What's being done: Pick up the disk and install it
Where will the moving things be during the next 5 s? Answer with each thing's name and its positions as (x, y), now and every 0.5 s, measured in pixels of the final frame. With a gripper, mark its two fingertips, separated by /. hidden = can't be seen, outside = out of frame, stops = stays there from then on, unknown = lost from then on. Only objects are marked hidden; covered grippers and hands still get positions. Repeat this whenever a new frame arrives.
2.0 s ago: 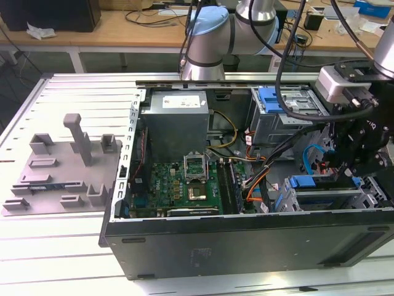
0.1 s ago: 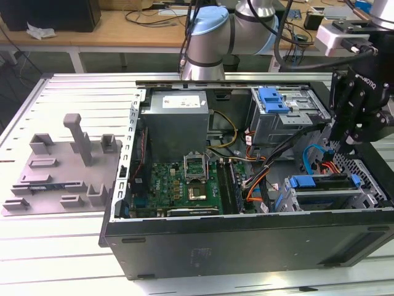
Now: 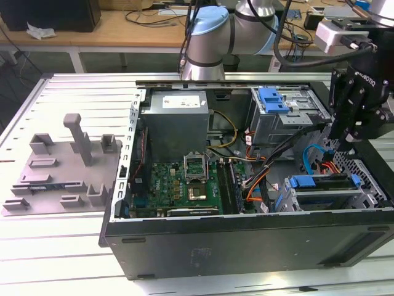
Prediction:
gripper: (334, 139)/(342, 150) (335, 137)/(344, 148) (341, 136)/(351, 146) (340, 136)/(350, 145) (330, 138)/(339, 147) (329, 139)/(339, 148) (329, 139)/(338, 149) (330, 139)/(339, 149) (329, 140)/(338, 150) (328, 141)/(337, 150) (327, 142)/(335, 152)

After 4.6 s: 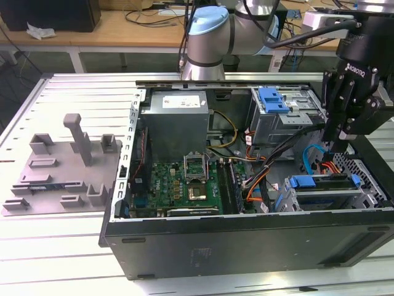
gripper: (328, 141)/(337, 150) (328, 142)/(336, 152) (330, 146)/(338, 156) (330, 148)/(338, 158) (329, 149)/(337, 160) (330, 152)/(335, 159) (328, 153)/(333, 160) (327, 151)/(332, 158) (325, 150)/(330, 157) (326, 152)/(331, 159) (328, 156)/(330, 159)

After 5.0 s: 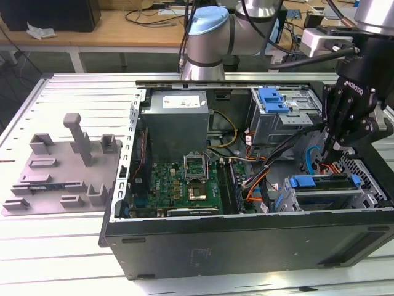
gripper: (328, 156)/(330, 159) (328, 156)/(330, 159) (328, 157)/(330, 159) (328, 157)/(330, 159) (329, 158)/(331, 160) (329, 158)/(331, 160) (330, 158)/(331, 161) (331, 160)/(333, 163) (332, 161)/(334, 164) stops

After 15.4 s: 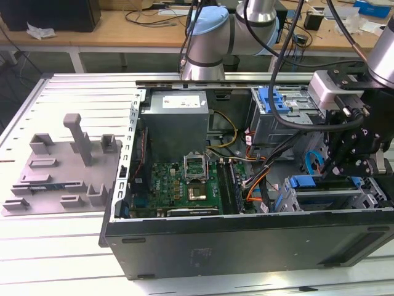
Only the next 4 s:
gripper: (327, 174)/(328, 177) (327, 174)/(328, 177) (326, 168)/(331, 179) (329, 164)/(334, 175) (328, 159)/(334, 169) (326, 152)/(329, 158) (321, 150)/(321, 150) stops

